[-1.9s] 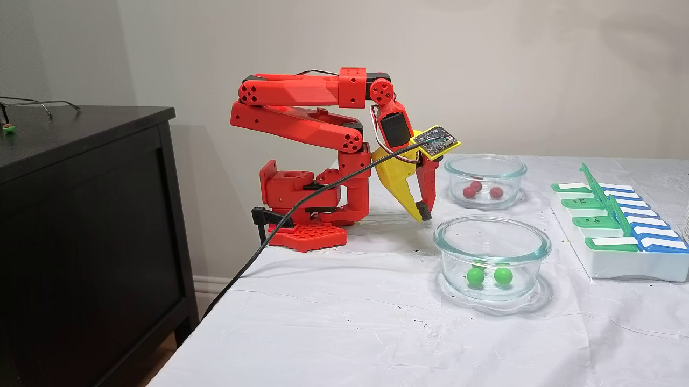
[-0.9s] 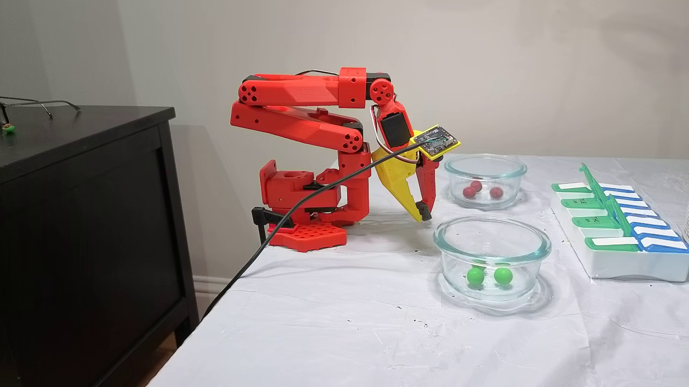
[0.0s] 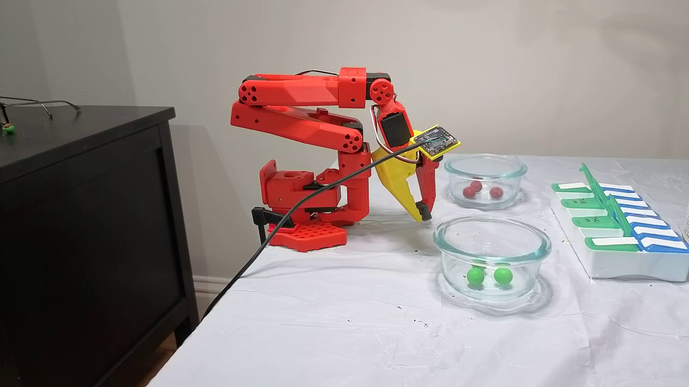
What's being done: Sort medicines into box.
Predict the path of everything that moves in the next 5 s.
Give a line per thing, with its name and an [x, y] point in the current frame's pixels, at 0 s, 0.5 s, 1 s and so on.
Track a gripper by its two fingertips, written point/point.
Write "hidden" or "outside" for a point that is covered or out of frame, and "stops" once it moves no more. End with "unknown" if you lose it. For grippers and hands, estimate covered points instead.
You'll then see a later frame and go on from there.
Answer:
gripper: [421, 221]/[428, 218] [419, 219]/[427, 216] [441, 164]/[447, 159] [455, 122]/[461, 116] [459, 135]/[466, 131] [463, 147]/[472, 143] [462, 156]/[478, 150] [459, 165]/[486, 157] [459, 173]/[489, 164] [461, 181]/[489, 172] [463, 188]/[489, 180]

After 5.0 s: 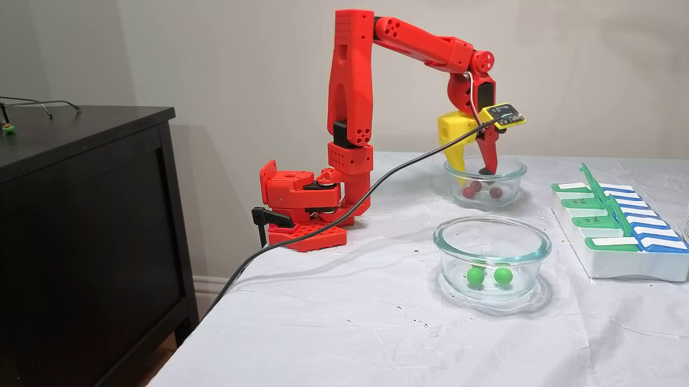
red ball: [476, 186] [476, 186] [476, 186] [471, 188] [467, 190] [462, 192] stops
gripper: [463, 188]/[489, 180] [461, 185]/[488, 176] [462, 189]/[489, 180] [461, 189]/[482, 182] [460, 189]/[475, 184] [460, 189]/[468, 186] [460, 188]/[478, 186] [461, 183]/[481, 179] [467, 182]/[482, 176] [476, 188]/[488, 181] [484, 195]/[495, 186]

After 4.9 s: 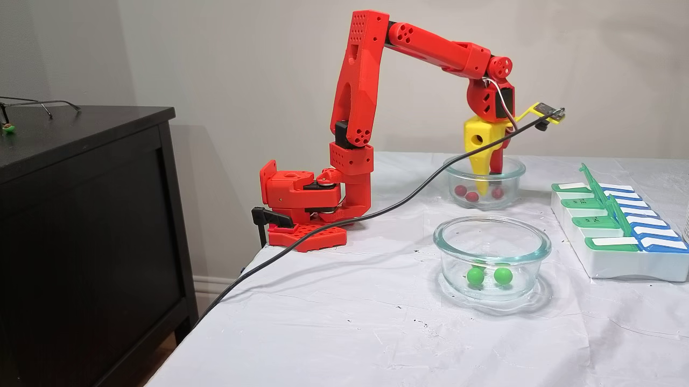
red ball: [472, 197] [472, 197] [473, 197] [473, 197] [473, 197] [473, 197] [473, 197] [473, 197] [475, 197] [484, 199] [493, 199]
red ball: [461, 190] [461, 190] [461, 190] [461, 190] [461, 190] [461, 190] [461, 190] [461, 190] [463, 189] [473, 196] [481, 197]
gripper: [482, 195]/[494, 186] [490, 198]/[499, 188] [495, 199]/[502, 188] [497, 197]/[503, 187] [498, 198]/[502, 187] [497, 198]/[502, 186] [498, 195]/[502, 184] [498, 193]/[503, 183] [501, 197]/[504, 187] [505, 196]/[507, 187] [508, 200]/[509, 190]

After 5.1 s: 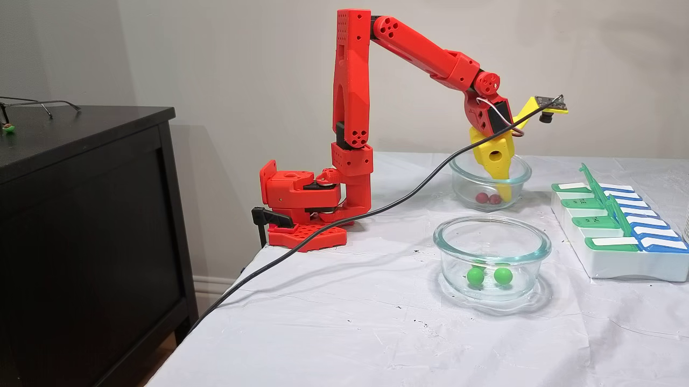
red ball: [506, 195] [499, 193] [492, 192] [497, 175] [525, 150] [553, 171] [564, 190] [566, 187] hidden hidden hidden
red ball: [494, 199] [486, 198] [477, 198] stops
red ball: [482, 198] [475, 196] [468, 195] [467, 190] stops
gripper: [508, 201]/[509, 190] [500, 200]/[502, 190] [492, 199]/[496, 189] [495, 181]/[502, 174] [520, 156]/[533, 149] [547, 178]/[564, 171] [558, 197]/[574, 189] [560, 193]/[577, 186] [562, 192]/[584, 184] [556, 189]/[572, 181] [498, 156]/[507, 154]

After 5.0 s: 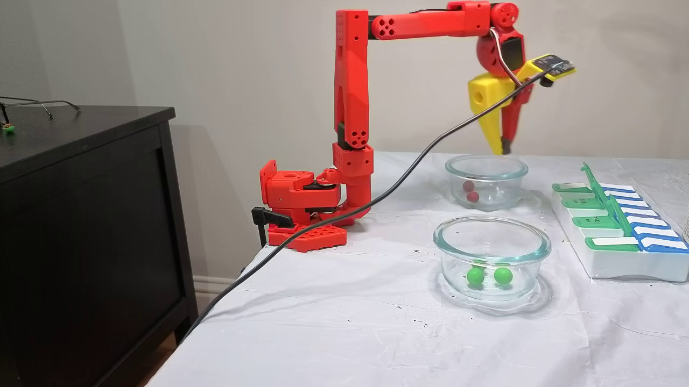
red ball: [473, 197] [473, 197] [473, 197] [473, 197] [474, 196] [472, 195] [490, 168] [514, 135] [539, 161] [564, 187] [575, 205]
gripper: [498, 156]/[507, 154] [469, 177]/[477, 174] [470, 185]/[480, 183] [471, 194]/[483, 192] [469, 199]/[481, 196] [466, 199]/[478, 197] [483, 174]/[497, 169] [506, 142]/[522, 134] [531, 168]/[549, 160] [556, 195]/[576, 185] [565, 213]/[585, 203]

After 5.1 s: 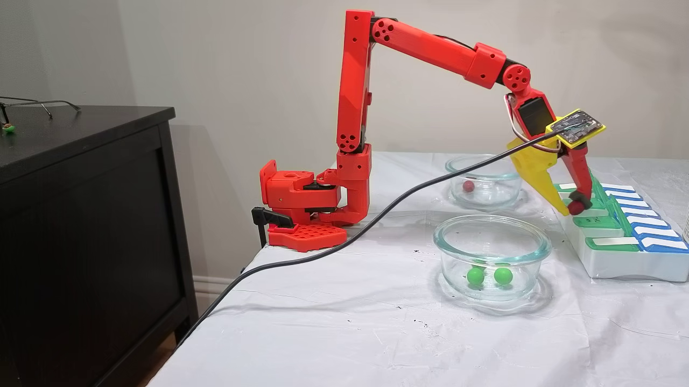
gripper: [566, 215]/[587, 205] [571, 214]/[592, 202] [571, 212]/[601, 198] [539, 199]/[555, 193] [506, 188]/[522, 184] [473, 177]/[489, 174] [458, 178]/[477, 173] [458, 183]/[480, 177] [459, 186]/[483, 181] stops

